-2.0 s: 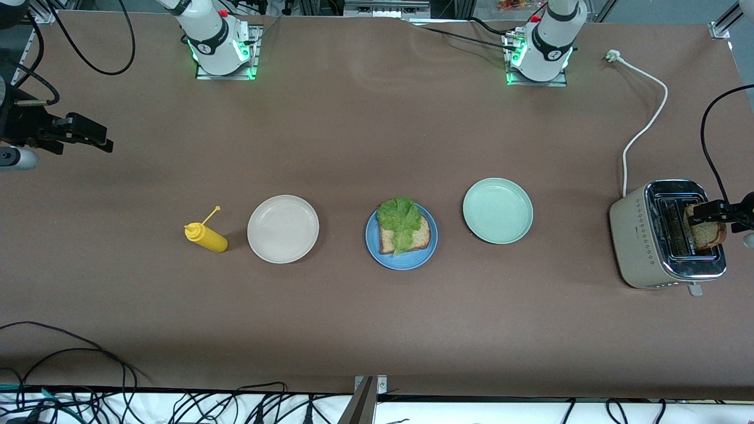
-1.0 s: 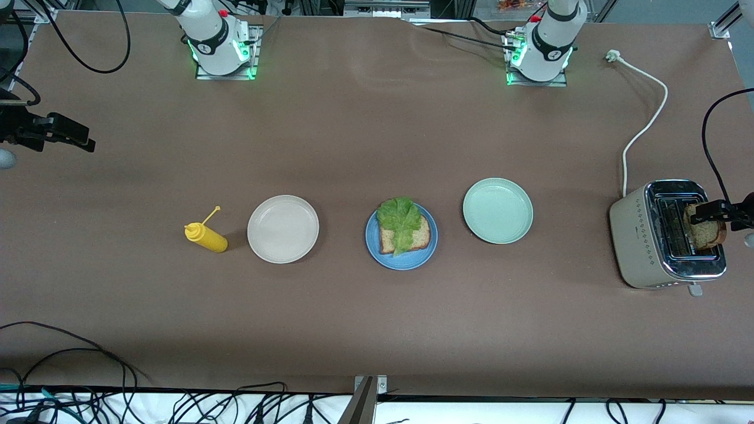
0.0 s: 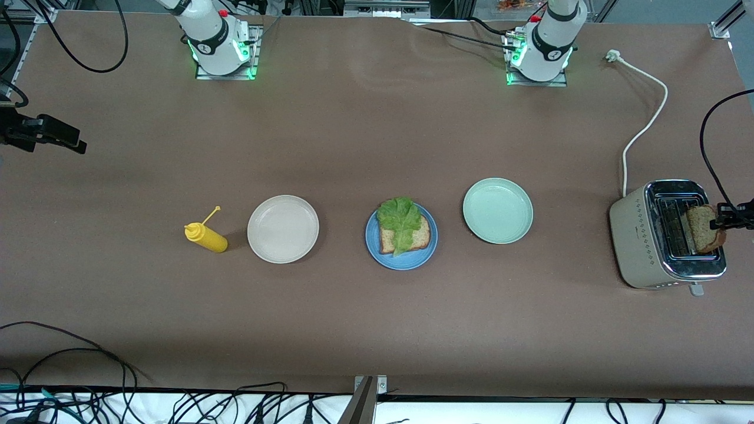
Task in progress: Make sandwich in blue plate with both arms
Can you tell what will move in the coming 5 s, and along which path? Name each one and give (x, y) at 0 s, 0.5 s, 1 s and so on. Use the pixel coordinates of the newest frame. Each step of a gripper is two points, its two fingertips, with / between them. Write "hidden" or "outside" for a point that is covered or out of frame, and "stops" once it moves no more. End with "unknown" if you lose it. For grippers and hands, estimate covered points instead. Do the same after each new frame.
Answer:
brown bread slice: (699, 230) (702, 232) (701, 233) (666, 230) (614, 225) (573, 221) (539, 218) (505, 214) (513, 217) (558, 221) (616, 202)
robot's left gripper: (712, 225)/(717, 226) (728, 228)/(732, 229) (732, 223)/(736, 224) (686, 222)/(690, 224) (636, 218)/(639, 220) (566, 213)/(569, 215) (521, 208)/(524, 209) (508, 208)/(512, 209) (521, 213)/(524, 214) (567, 215)/(570, 215) (630, 194)/(634, 194)
robot's right gripper: (34, 147)/(82, 149) (34, 147)/(82, 149) (31, 148)/(80, 148) (31, 148)/(80, 148) (31, 148)/(80, 148) (34, 145)/(83, 144) (76, 164)/(114, 143) (100, 207)/(125, 175) (122, 234)/(139, 198) (152, 249)/(160, 214) (171, 253)/(175, 220)

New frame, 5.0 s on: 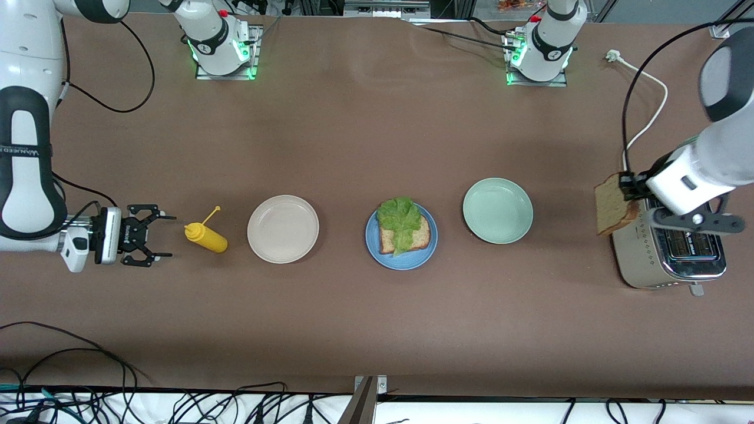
brown bread slice: (615, 204) (639, 178) (636, 164) stops
yellow mustard bottle: (207, 238) (207, 238) (208, 239) (210, 244) (213, 251) (218, 254) (237, 246) (269, 228) (302, 210) (323, 203) (332, 208)
robot's left gripper: (627, 195)/(631, 196) (654, 167)/(659, 167) (648, 151)/(653, 152) stops
robot's right gripper: (170, 253)/(174, 219) (190, 257)/(193, 225) (205, 261)/(208, 229) (212, 262)/(215, 236) (217, 256)/(218, 249) (219, 256)/(220, 250) (233, 246)/(235, 242) (266, 226)/(269, 222) (303, 203)/(305, 199) (310, 203)/(312, 199) (322, 208)/(324, 205)

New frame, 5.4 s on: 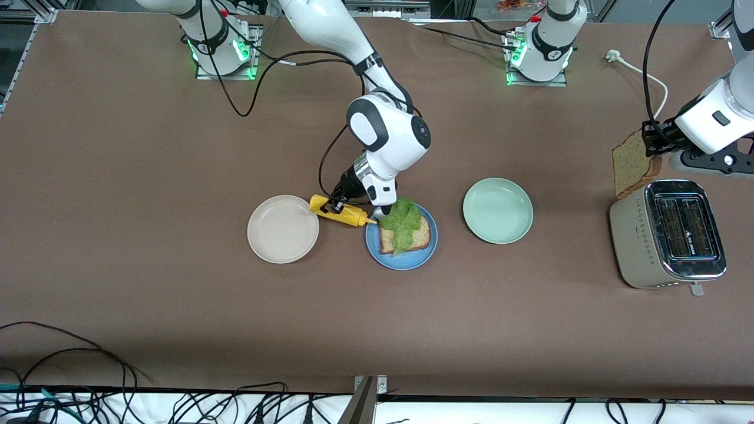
brown bread slice: (636, 164) (636, 164) (636, 164) (636, 164) (631, 165) (586, 166) (530, 168) (470, 174) (420, 186) (393, 203) (389, 217)
yellow mustard bottle: (339, 211) (337, 215) (315, 228) (275, 231) (205, 229) (198, 228) (204, 232) (211, 239) (218, 245) stops
robot's left gripper: (649, 151)/(653, 152) (649, 151)/(653, 152) (649, 151)/(654, 152) (648, 152)/(653, 153) (645, 152)/(650, 153) (606, 153)/(610, 154) (540, 156)/(544, 157) (481, 166)/(484, 167) (430, 186)/(433, 186) (397, 197)/(400, 197) (395, 217)/(398, 217)
robot's right gripper: (322, 211)/(324, 207) (321, 213)/(323, 210) (297, 220)/(300, 215) (261, 222)/(264, 217) (202, 225)/(203, 220) (203, 225)/(202, 220) (215, 228)/(214, 224) (217, 242)/(217, 238) (227, 249)/(226, 244) (228, 256)/(227, 243) (211, 268)/(209, 236)

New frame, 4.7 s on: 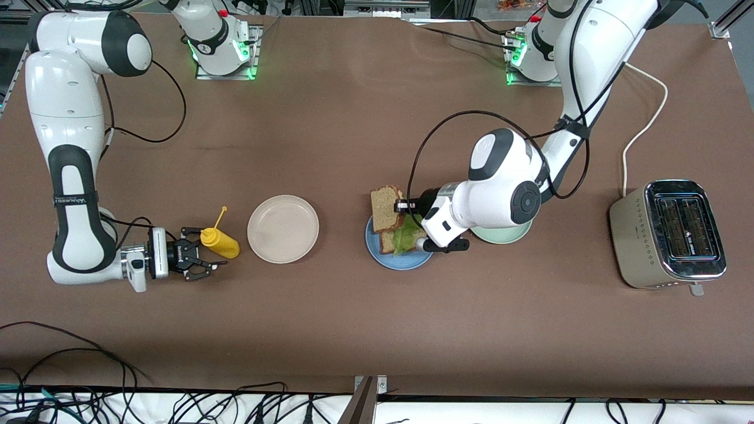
brown bread slice: (386, 208) (390, 221) (396, 231) (397, 233) stops
robot's left gripper: (395, 205)/(398, 206) (398, 220)/(400, 220) (409, 228)/(412, 228) (413, 233)/(430, 235) (418, 236)/(451, 241) (454, 224)/(492, 230) (509, 216)/(552, 217) (546, 184)/(595, 182) (593, 160)/(643, 161) (607, 144)/(656, 145) (634, 151)/(682, 154)
robot's right gripper: (226, 260)/(224, 240) (201, 268)/(199, 236) (160, 264)/(164, 231) (131, 244)/(152, 217) (114, 215)/(149, 199) (93, 165)/(135, 156) (76, 127)/(121, 119) (61, 125)/(108, 119) (46, 124)/(93, 120) (42, 125)/(91, 121) (35, 124)/(86, 123)

